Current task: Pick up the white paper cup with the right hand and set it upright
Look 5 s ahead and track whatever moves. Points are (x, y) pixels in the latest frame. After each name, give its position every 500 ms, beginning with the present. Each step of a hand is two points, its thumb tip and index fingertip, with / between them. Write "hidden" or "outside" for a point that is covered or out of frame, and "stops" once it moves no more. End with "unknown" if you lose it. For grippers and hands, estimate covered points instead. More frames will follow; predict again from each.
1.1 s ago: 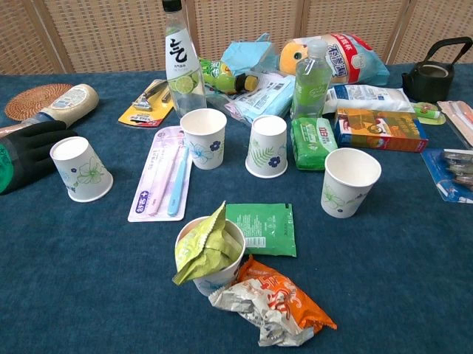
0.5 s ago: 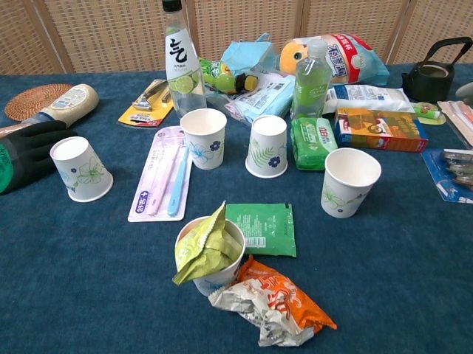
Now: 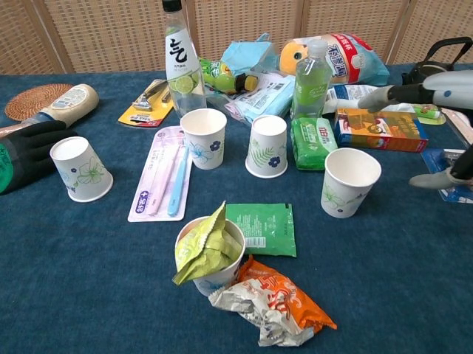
white paper cup with floral print: (350, 182) (350, 182) (350, 182) (358, 189) (337, 175) (348, 165) (386, 179) (403, 178) stops
five-fingered robot hand: (409, 181)/(359, 105) (361, 196)/(310, 127) (358, 201)/(312, 137) (356, 194)/(329, 159) (337, 171)/(315, 139) (358, 159)/(335, 129) (407, 176)/(375, 136) (431, 170)/(387, 113) (422, 180)/(368, 124) (405, 198)/(347, 147) (408, 202)/(354, 155)

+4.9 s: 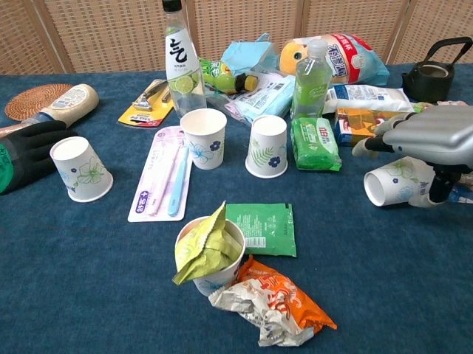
white paper cup with floral print: (403, 178) (403, 178) (403, 184) (387, 176) (362, 156) (370, 166) (384, 185) (389, 191) (385, 194) stops
five-fingered robot hand: (409, 201)/(354, 153) (406, 204)/(356, 163) (394, 196)/(363, 166) (375, 175)/(355, 150) (356, 148)/(338, 124) (367, 157)/(348, 130) (396, 175)/(367, 137) (436, 154)/(402, 104) (453, 138)/(419, 84) outside outside

